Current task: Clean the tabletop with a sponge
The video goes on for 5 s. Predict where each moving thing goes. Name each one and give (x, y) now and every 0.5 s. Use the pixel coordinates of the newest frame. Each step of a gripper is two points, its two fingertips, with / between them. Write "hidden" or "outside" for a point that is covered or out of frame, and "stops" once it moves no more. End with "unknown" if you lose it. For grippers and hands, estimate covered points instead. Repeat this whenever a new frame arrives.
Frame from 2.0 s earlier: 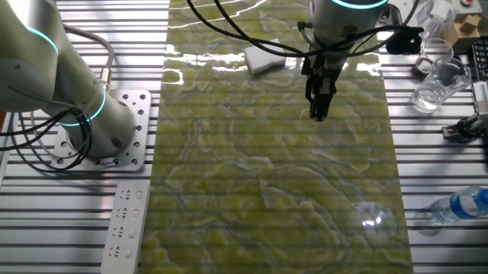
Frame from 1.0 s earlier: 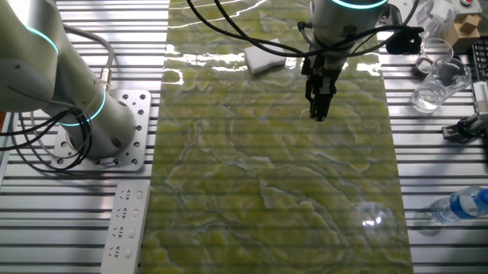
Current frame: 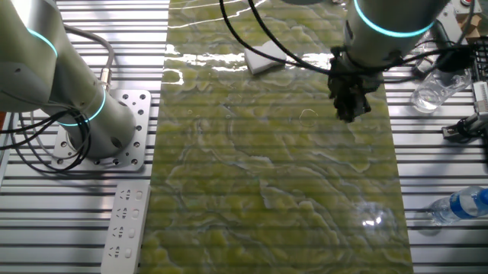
gripper: (334, 97)/(341, 118) (334, 99)/(334, 100) (326, 79)/(326, 79) (319, 73)/(322, 79) (320, 73)/(323, 79) (319, 73)/(323, 79) (320, 73)/(323, 79) (319, 73)/(323, 80) (315, 69)/(324, 81) (303, 51)/(322, 69) (291, 38)/(313, 61)

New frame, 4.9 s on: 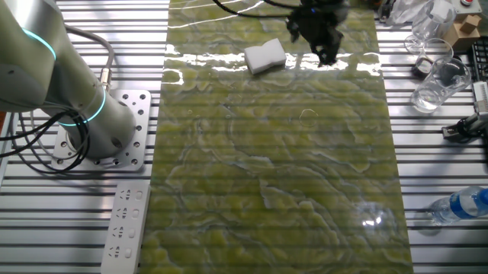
gripper: (293, 39)/(315, 62) (283, 36)/(296, 53) (269, 28)/(281, 47) (266, 31)/(279, 53) (266, 32)/(278, 54) (267, 31)/(277, 54) (267, 31)/(277, 54) (268, 35)/(277, 52) (266, 37)/(276, 54) (262, 35)/(273, 59) (254, 44)/(263, 66)

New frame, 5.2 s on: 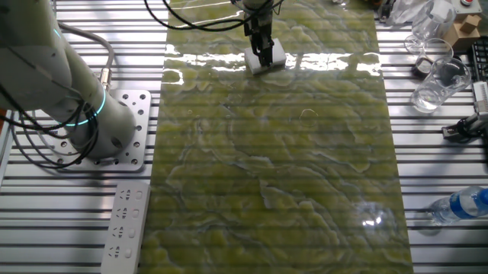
white sponge: (265, 56) (265, 56) (265, 56) (266, 56) (267, 56) (268, 58) (269, 62) (270, 71) (272, 81) (276, 87) (278, 87)
gripper: (254, 45)/(264, 67) (257, 48)/(266, 69) (258, 50)/(265, 68) (260, 54)/(264, 65) (263, 59)/(264, 61) (264, 63)/(265, 64) (267, 66)/(268, 68) (266, 77)/(267, 79) (267, 86)/(268, 88) (273, 90)/(274, 92) (273, 90)/(275, 91)

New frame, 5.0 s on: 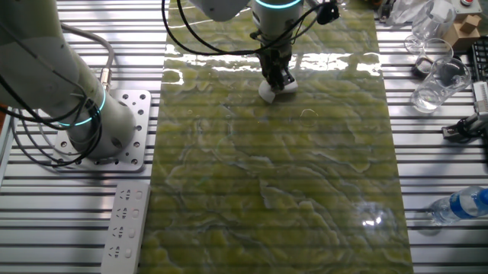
white sponge: (278, 87) (278, 87) (278, 86) (278, 88) (278, 96) (280, 106) (286, 115) (292, 123) (295, 126) (300, 129) (303, 129)
gripper: (274, 90)/(275, 92) (274, 90)/(275, 92) (274, 89)/(275, 91) (274, 89)/(274, 91) (274, 102)/(274, 104) (277, 113)/(277, 115) (284, 122)/(284, 124) (288, 127)/(288, 129) (292, 130)/(293, 133) (298, 133)/(299, 135) (299, 131)/(300, 133)

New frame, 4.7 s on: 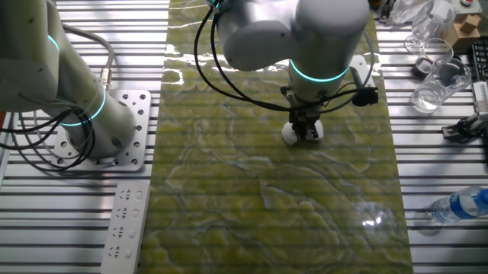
white sponge: (302, 130) (303, 129) (304, 127) (305, 125) (305, 122) (304, 119) (304, 115) (303, 111) (302, 103) (302, 98) (300, 99)
gripper: (298, 132)/(298, 135) (300, 131)/(300, 134) (300, 129)/(301, 132) (300, 127)/(301, 130) (301, 124)/(302, 126) (301, 120)/(302, 122) (298, 114)/(299, 116) (299, 109)/(299, 111) (298, 103)/(298, 105) stops

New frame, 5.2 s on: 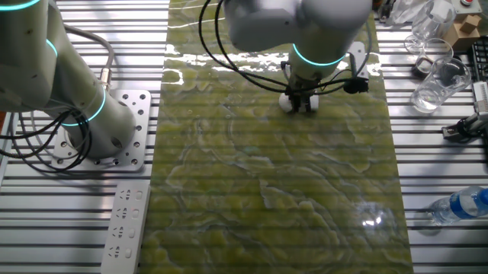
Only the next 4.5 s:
white sponge: (299, 101) (296, 113) (296, 121) (295, 133) (296, 137) (297, 140) (299, 138) (302, 130) (304, 124) (305, 117)
gripper: (294, 104)/(294, 106) (292, 115)/(292, 117) (290, 125)/(291, 127) (290, 136)/(290, 138) (292, 141)/(293, 143) (293, 143)/(294, 145) (294, 139)/(295, 141) (297, 130)/(298, 132) (300, 123)/(301, 125) (301, 116)/(302, 118)

